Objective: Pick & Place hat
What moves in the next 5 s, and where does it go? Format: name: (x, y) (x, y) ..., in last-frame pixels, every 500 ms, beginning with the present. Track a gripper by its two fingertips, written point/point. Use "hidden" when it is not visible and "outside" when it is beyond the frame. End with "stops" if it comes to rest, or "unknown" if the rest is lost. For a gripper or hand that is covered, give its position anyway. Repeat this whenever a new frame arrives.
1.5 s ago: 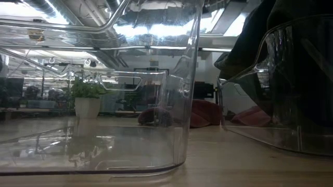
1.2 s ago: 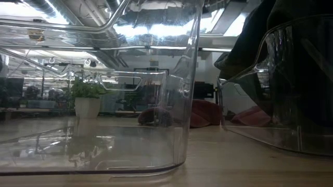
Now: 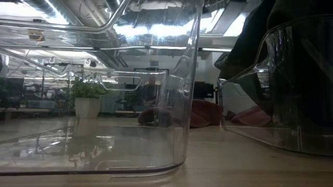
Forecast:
maroon cap: hidden hidden (202, 3) (176, 8) (150, 14) (134, 18) (114, 22) (93, 28) (63, 44) (63, 57) (54, 61)

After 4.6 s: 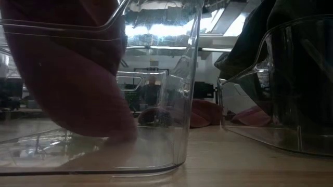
maroon cap: (65, 60) (51, 62) (48, 64) (51, 68) (50, 74) stops
robot's left gripper: outside outside outside outside outside outside outside outside (115, 0)/outside (111, 30)/(111, 24) (112, 29)/(111, 24)
robot's right gripper: outside outside outside outside outside outside (194, 39)/(196, 48) (177, 67)/(182, 74) (182, 75)/(188, 79) (192, 90)/(198, 92) (186, 108)/(192, 110)

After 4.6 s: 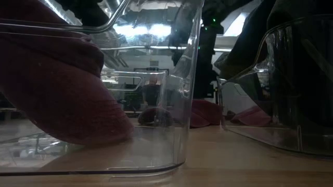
maroon cap: (182, 114) (182, 114) (182, 114) (181, 114) (180, 114) (175, 112) (174, 110) (174, 103) (173, 91) (170, 84) (163, 79)
robot's left gripper: (112, 29)/(111, 24) (112, 29)/(111, 24) (112, 29)/(112, 24) (112, 29)/(111, 24) (112, 29)/(111, 24) (111, 30)/(110, 25) (110, 31)/(110, 26) (110, 31)/(110, 26) (110, 31)/(110, 26) (113, 28)/(112, 23) (124, 22)/(122, 18)
robot's right gripper: (191, 96)/(197, 98) (186, 109)/(192, 110) (185, 131)/(190, 131) (187, 133)/(190, 133) (185, 127)/(186, 127) (174, 107)/(174, 107) (177, 98)/(177, 98) (171, 76)/(171, 76) (172, 59)/(172, 59) (172, 46)/(172, 46) (167, 42)/(167, 42)

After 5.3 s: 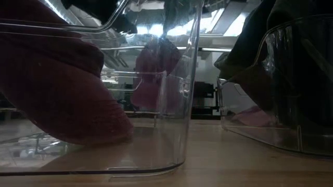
maroon cap: (158, 76) (157, 74) (157, 71) (156, 70) (154, 70) (152, 69) (151, 69) (151, 69) (151, 68) (149, 63) (148, 58)
robot's left gripper: (137, 32)/(135, 30) (147, 42)/(145, 40) (149, 47)/(148, 45) (150, 43)/(148, 41) (151, 39)/(151, 39) (151, 39)/(151, 39) (151, 39)/(151, 39) (150, 40)/(150, 40) (150, 40)/(150, 40) (148, 31)/(147, 31) (146, 28)/(146, 28)
robot's right gripper: (163, 38)/(163, 38) (161, 35)/(161, 35) (158, 32)/(158, 32) (158, 32)/(158, 32) (158, 31)/(158, 31) (159, 32)/(159, 32) (165, 34)/(162, 35) (169, 29)/(166, 31) outside outside outside

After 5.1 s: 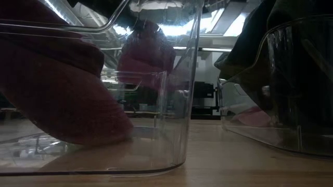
maroon cap: (147, 57) (142, 43) (132, 31) (122, 15) (138, 16) (132, 17) (130, 20) (105, 31) (80, 50) (78, 65) (80, 69)
robot's left gripper: (146, 29)/(146, 29) (142, 17)/(142, 17) (135, 5)/(135, 5) outside outside outside outside outside outside outside outside

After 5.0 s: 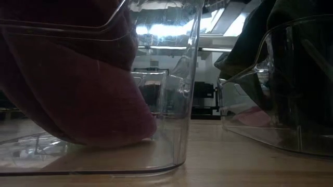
maroon cap: (80, 69) (85, 70) stops
robot's left gripper: outside outside outside outside outside outside outside (119, 10)/(120, 5) (124, 25)/(126, 21) (126, 30)/(128, 26) (127, 30)/(128, 26)
robot's right gripper: outside outside outside outside outside outside/(211, 3) (232, 40)/(235, 45) (239, 51)/(242, 52) (255, 91)/(261, 92) (264, 103)/(273, 104) (265, 117)/(274, 116)

